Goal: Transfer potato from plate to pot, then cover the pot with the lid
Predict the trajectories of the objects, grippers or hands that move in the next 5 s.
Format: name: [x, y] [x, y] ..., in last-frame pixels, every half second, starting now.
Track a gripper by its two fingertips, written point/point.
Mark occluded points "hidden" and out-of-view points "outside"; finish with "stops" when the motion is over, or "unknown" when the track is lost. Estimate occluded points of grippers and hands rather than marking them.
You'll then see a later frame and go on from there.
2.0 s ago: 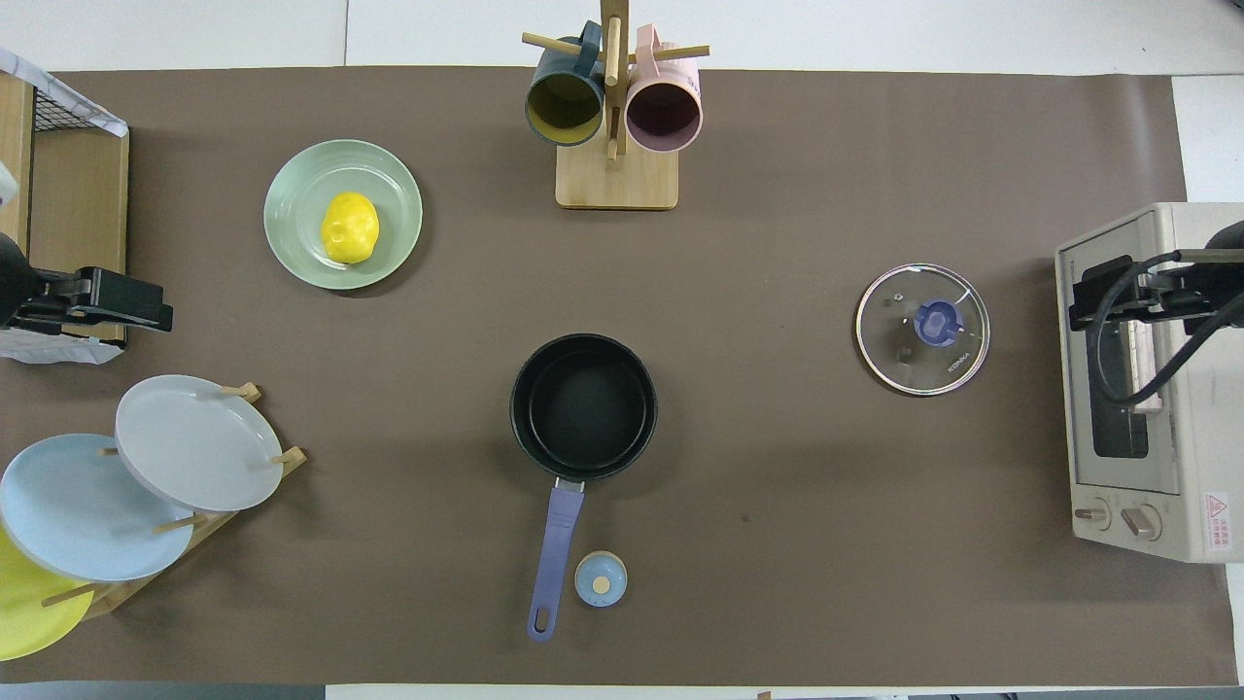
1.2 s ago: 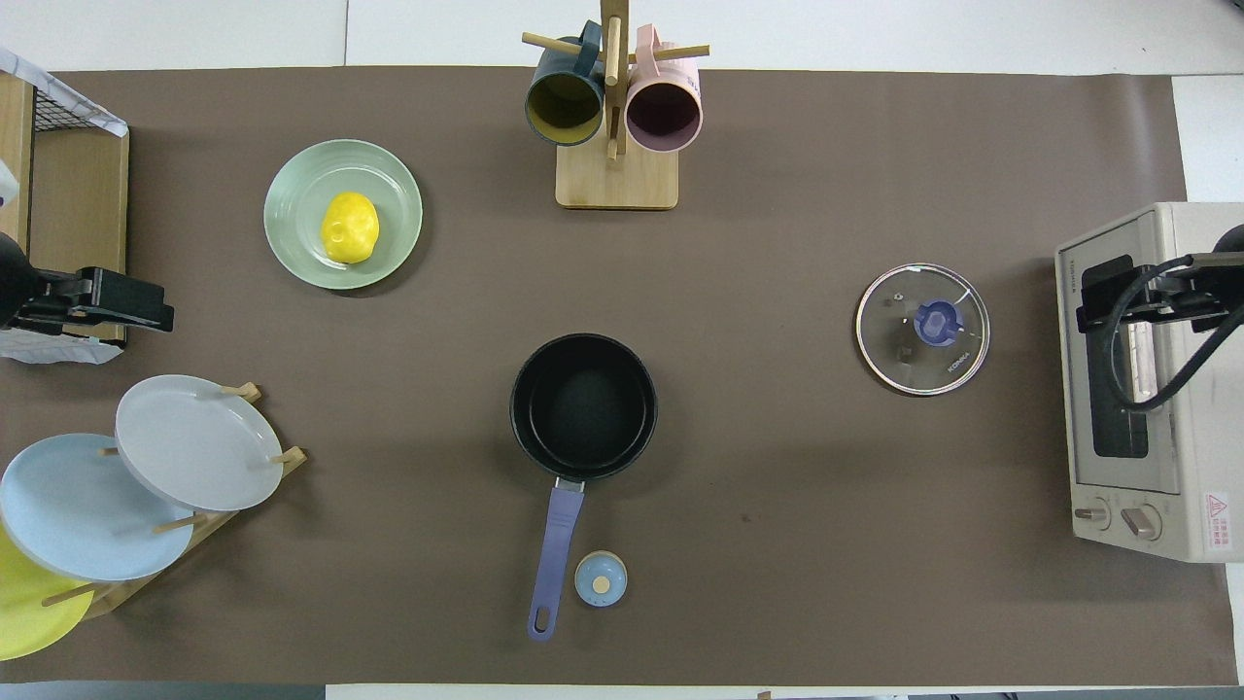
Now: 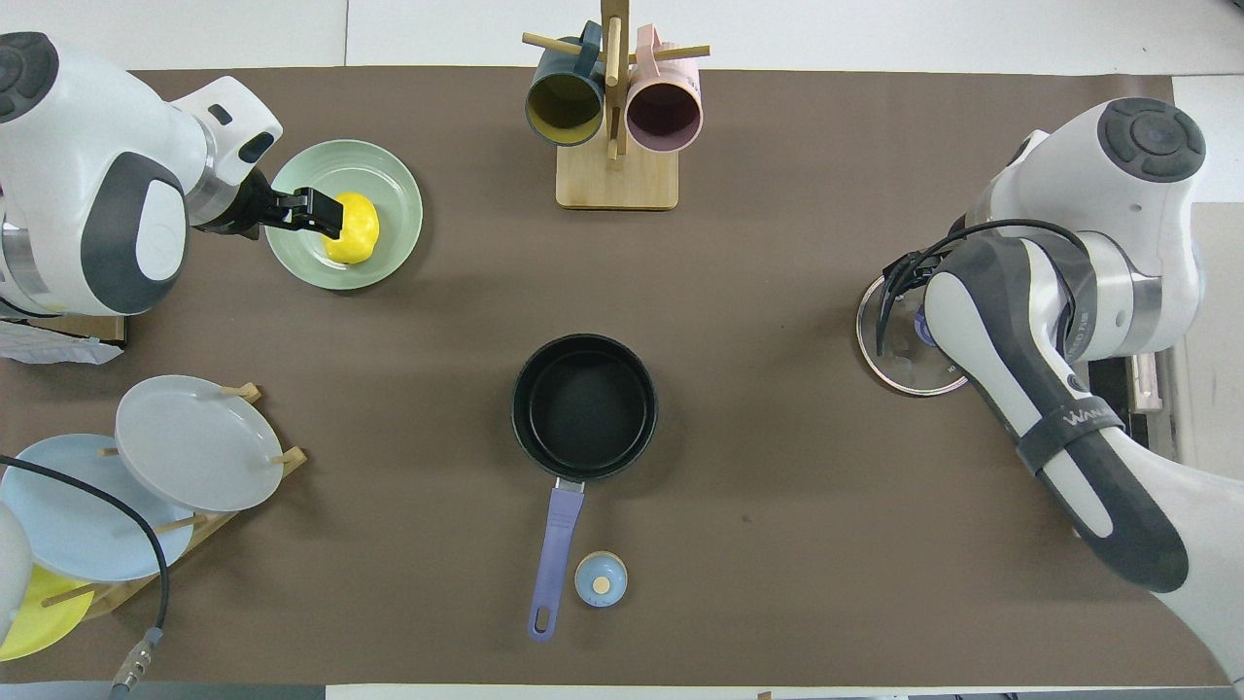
yellow potato: [350, 227] [350, 227] [350, 227] [350, 227] [349, 227] [342, 226] [316, 239] [435, 317] [554, 394] hidden hidden
glass lid with blue knob: [921, 329] [921, 329] [921, 329] [921, 329] [922, 327] [925, 315] [904, 277] [887, 281] [870, 285] [864, 286] [851, 290]
robot's left gripper: [330, 224]/[255, 225] [355, 216]/[285, 208] [381, 228]/[314, 218] [382, 227]/[315, 217] [375, 228]/[314, 218] [366, 224]/[319, 217] [329, 228]/[273, 234] [542, 367]/[486, 376] [616, 406]/[566, 413] [612, 420]/[565, 424] [621, 421]/[561, 424]
robot's right gripper: [966, 271]/[895, 286] [951, 283]/[887, 307] [959, 302]/[897, 328] [958, 311]/[898, 336] [947, 315]/[901, 334] [942, 306]/[913, 318] [908, 262]/[874, 274] [877, 269]/[840, 282] [883, 273]/[846, 286] [882, 273]/[845, 286] [870, 278]/[833, 290]

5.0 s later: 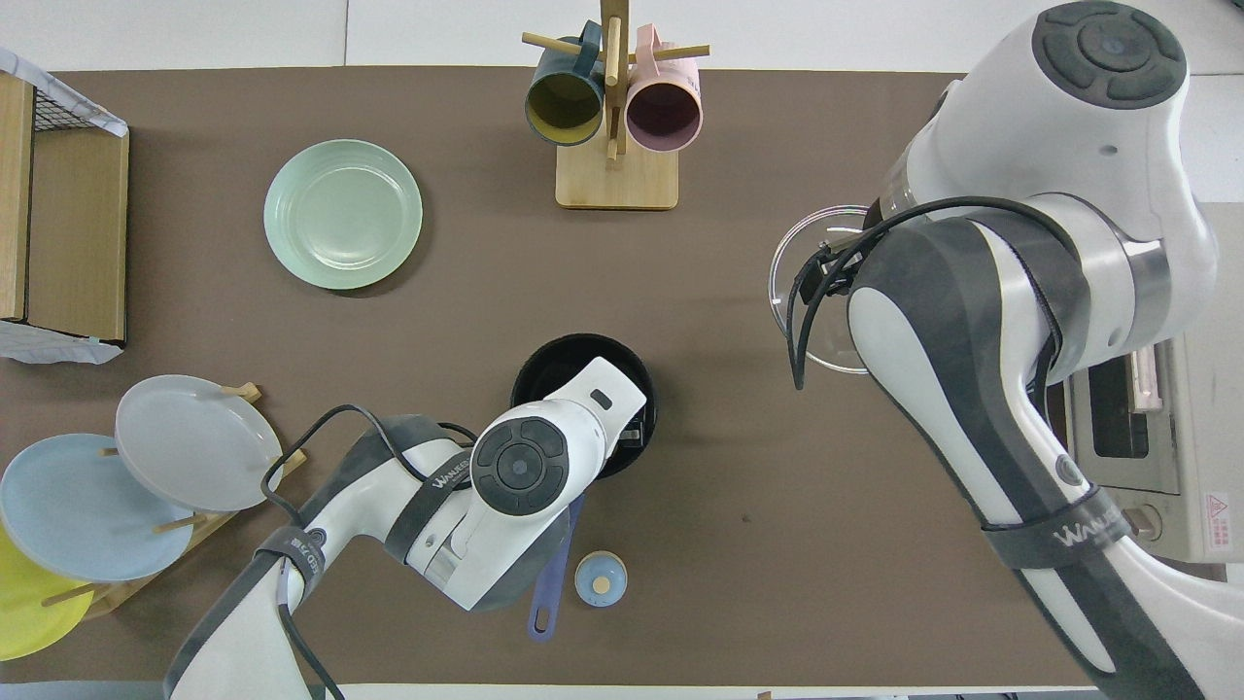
glass lid with blue knob: [853, 290] [791, 309] [668, 345] hidden hidden hidden hidden hidden hidden hidden hidden
robot's left gripper: [620, 422]/[563, 425] [503, 335]/[418, 341] [196, 273]/[96, 273] [124, 302]/[16, 297] [137, 310]/[29, 309] [155, 318]/[49, 315] [150, 308]/[42, 304] [153, 312]/[46, 308] [149, 313]/[41, 310] stops
robot's right gripper: [871, 277]/[834, 289] [815, 297]/[777, 307] [705, 331]/[664, 336] [569, 401]/[532, 402] [588, 394]/[552, 395] [595, 402]/[560, 403] [600, 406]/[565, 407] [601, 403]/[566, 404] [600, 403]/[566, 405] [615, 400]/[554, 403] [627, 385]/[551, 388]

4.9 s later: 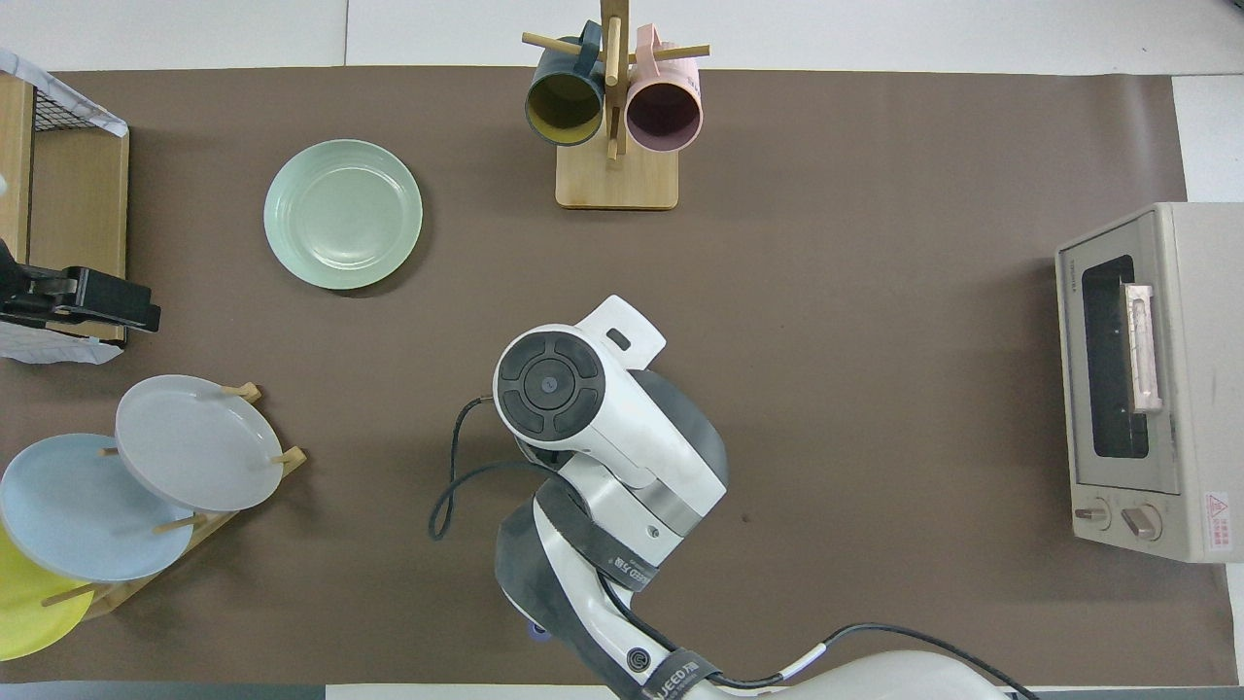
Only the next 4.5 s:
robot's right gripper: [624, 393]/[548, 397] [680, 354]/[593, 353] [838, 331]/[738, 332] [1061, 327]/[948, 336] [1089, 340]/[978, 346] [1140, 339]/[1029, 337] [1144, 346]/[1033, 343] [1156, 345]/[1044, 342] [1156, 345]/[1045, 342] [1176, 347]/[1064, 340]

